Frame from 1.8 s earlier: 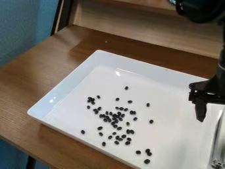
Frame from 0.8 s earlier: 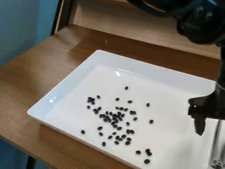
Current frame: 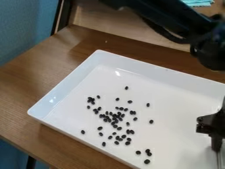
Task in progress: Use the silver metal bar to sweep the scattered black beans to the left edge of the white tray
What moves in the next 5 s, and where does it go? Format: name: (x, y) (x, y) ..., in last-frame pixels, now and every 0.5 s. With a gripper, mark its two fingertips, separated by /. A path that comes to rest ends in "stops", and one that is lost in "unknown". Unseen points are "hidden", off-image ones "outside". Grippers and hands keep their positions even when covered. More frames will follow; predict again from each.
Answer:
silver metal bar: (224, 145) (208, 142) (183, 134) (147, 118) (121, 109) (94, 105) (67, 101) (99, 106) (131, 111) (168, 121) (183, 141)
black beans: (116, 122) (116, 122) (116, 122) (115, 122) (108, 119) (94, 116) (80, 112) stops
black robot gripper: (216, 152)/(224, 155) (199, 151)/(214, 154) (173, 143)/(191, 146) (137, 125)/(154, 128) (111, 115)/(126, 120) (83, 109)/(98, 115) (56, 103)/(69, 110) (88, 110)/(103, 116) (120, 117)/(137, 122) (156, 127)/(176, 132) (172, 150)/(193, 157)

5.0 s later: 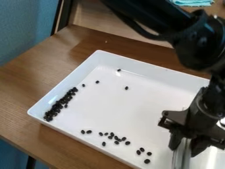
silver metal bar: (183, 141) (178, 148) (159, 139) (140, 131) (121, 123) (138, 115) (140, 125) (134, 124) (122, 119) (99, 116) (89, 109)
black beans: (79, 113) (79, 113) (79, 113) (79, 113) (79, 113) (79, 113) (79, 113) (78, 113) (77, 112) (74, 112) (72, 111)
black robot gripper: (172, 150)/(193, 157) (167, 154)/(187, 161) (148, 145)/(167, 152) (130, 136)/(147, 143) (111, 127)/(128, 135) (128, 121)/(144, 127) (129, 131)/(145, 138) (124, 129)/(140, 136) (113, 124)/(128, 130) (91, 122)/(105, 128) (80, 115)/(95, 121)

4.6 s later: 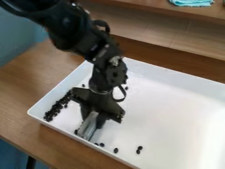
silver metal bar: (94, 116) (88, 108) (83, 100) (87, 96) (129, 111) (171, 126) (183, 144) (182, 151) (163, 146) (133, 133) (107, 121)
black beans: (73, 111) (72, 111) (71, 111) (70, 110) (70, 110) (70, 110) (70, 110) (70, 110) (70, 110) (69, 110) (67, 109)
black robot gripper: (85, 122)/(99, 128) (79, 113)/(94, 120) (73, 104)/(88, 111) (77, 100)/(93, 107) (117, 117)/(136, 122) (158, 133)/(179, 138) (171, 150)/(191, 156) (171, 158)/(191, 165) (151, 151)/(169, 159) (122, 137)/(137, 146) (97, 123)/(110, 133)

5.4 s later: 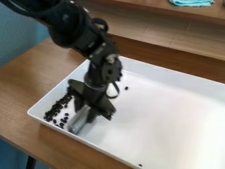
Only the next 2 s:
silver metal bar: (86, 111) (97, 100) (107, 89) (160, 111) (163, 145)
black robot gripper: (77, 113)/(89, 122) (87, 105)/(100, 112) (97, 97)/(111, 102) (147, 120)/(166, 125) (151, 148)/(170, 155)

